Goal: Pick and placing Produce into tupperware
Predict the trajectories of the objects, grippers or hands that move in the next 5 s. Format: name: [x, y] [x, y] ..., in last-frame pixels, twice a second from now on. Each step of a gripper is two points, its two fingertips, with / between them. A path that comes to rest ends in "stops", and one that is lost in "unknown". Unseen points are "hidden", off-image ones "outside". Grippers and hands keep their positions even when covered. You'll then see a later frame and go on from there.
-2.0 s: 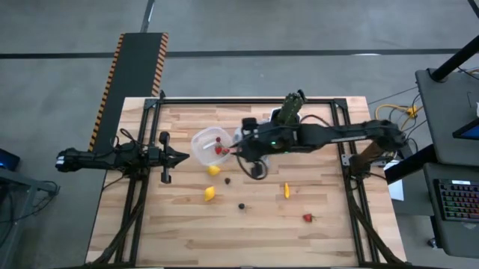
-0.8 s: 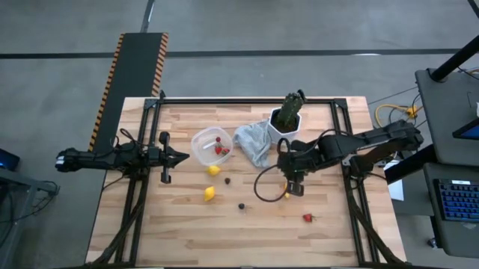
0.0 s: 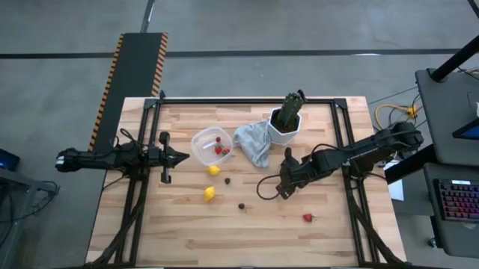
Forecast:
robot's right gripper: [283, 188]/[291, 183] [281, 189]/[289, 184] [282, 191]/[291, 186] [285, 193]/[294, 188] [284, 193]/[292, 189] [285, 193]/[290, 190] [286, 193]/[288, 192] [285, 191]/[286, 191] [279, 187]/[279, 187] [252, 175]/[252, 175] [246, 170]/[246, 170]

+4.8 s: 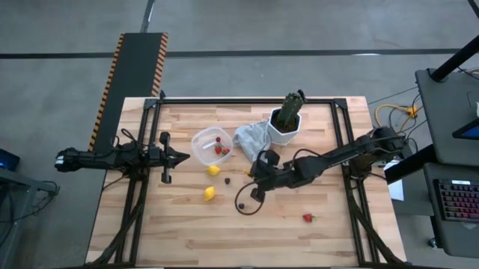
small yellow toy banana: [249, 174] [239, 157] [226, 150] hidden hidden hidden hidden hidden hidden hidden hidden
robot's right gripper: [249, 174]/[249, 174] [240, 159]/[240, 159] [226, 150]/[226, 150] [216, 148]/[216, 148] [219, 142]/[219, 142] [222, 142]/[222, 142] [222, 143]/[222, 142] [222, 144]/[223, 141] [221, 146]/[223, 141] [220, 149]/[222, 141] [220, 151]/[220, 142]

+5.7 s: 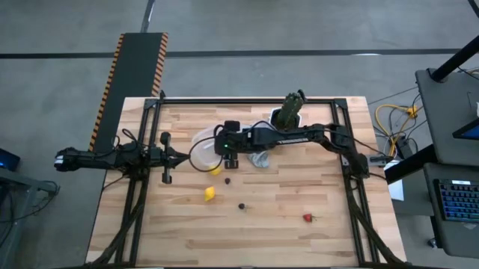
red strawberry: [308, 217] [308, 217] [308, 217] [308, 217] [308, 217] [308, 217] [308, 217] [308, 217] [307, 218] [298, 218] [275, 206]
robot's right gripper: [222, 150]/[222, 140] [233, 166]/[232, 157] [273, 192]/[268, 182] [309, 210]/[305, 200] [314, 214]/[312, 206] [316, 225]/[315, 217] [315, 223]/[315, 215] [315, 219]/[315, 213] [315, 217]/[315, 216] [306, 217]/[306, 217] [280, 206]/[280, 206]

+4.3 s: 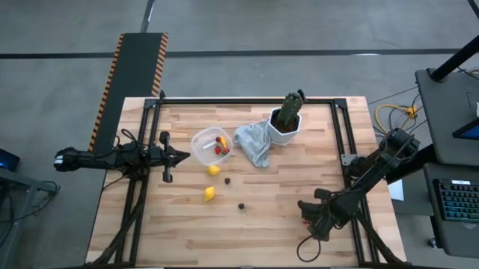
red strawberry: [307, 221] [284, 212] [262, 195] [249, 188] [225, 169] [213, 156] [214, 150] [215, 149] [218, 151] [218, 156] [218, 156]
robot's right gripper: [314, 218]/[314, 218] [292, 212]/[292, 212] [269, 191]/[269, 191] [255, 185]/[255, 185] [231, 165]/[231, 165] [219, 153]/[219, 152] [220, 145]/[220, 145] [222, 147]/[222, 147] [223, 147]/[223, 146] [221, 148]/[222, 146] [225, 158]/[225, 155]

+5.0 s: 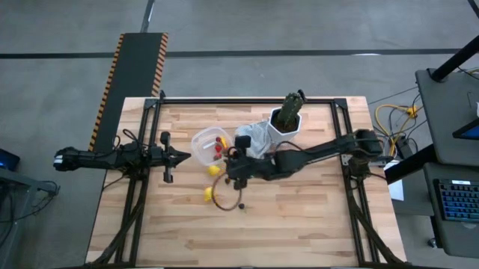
dark round berry: [241, 206] [241, 206] [241, 206] [241, 206] hidden hidden hidden hidden [223, 193] [216, 159] [214, 147]
robot's right gripper: [225, 158]/[225, 155] [249, 176]/[249, 173] [258, 201]/[257, 196] [252, 212]/[251, 204] [245, 209]/[244, 203] [245, 209]/[245, 204] [246, 207]/[246, 207] [240, 203]/[240, 203] [228, 191]/[228, 191] [222, 161]/[222, 161] [218, 146]/[218, 146]

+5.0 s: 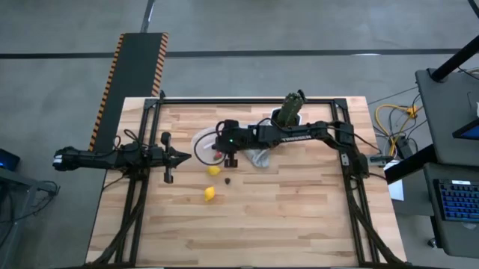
robot's left gripper: [191, 156]/[191, 156] [191, 156]/[191, 156] [191, 156]/[191, 156] [191, 156]/[191, 156] [191, 157]/[191, 157] [191, 157]/[191, 157] [191, 157]/[191, 157] [191, 157]/[191, 157] [191, 157]/[191, 157] [188, 157]/[188, 157] [179, 146]/[179, 146]
robot's right gripper: [218, 146]/[218, 146] [219, 149]/[219, 149] [220, 148]/[220, 148] [220, 150]/[220, 147] [225, 171]/[224, 166] [227, 186]/[225, 180] [230, 182]/[229, 173] [248, 176]/[248, 176] [280, 171]/[280, 171] [284, 173]/[284, 173] [283, 158]/[283, 158]

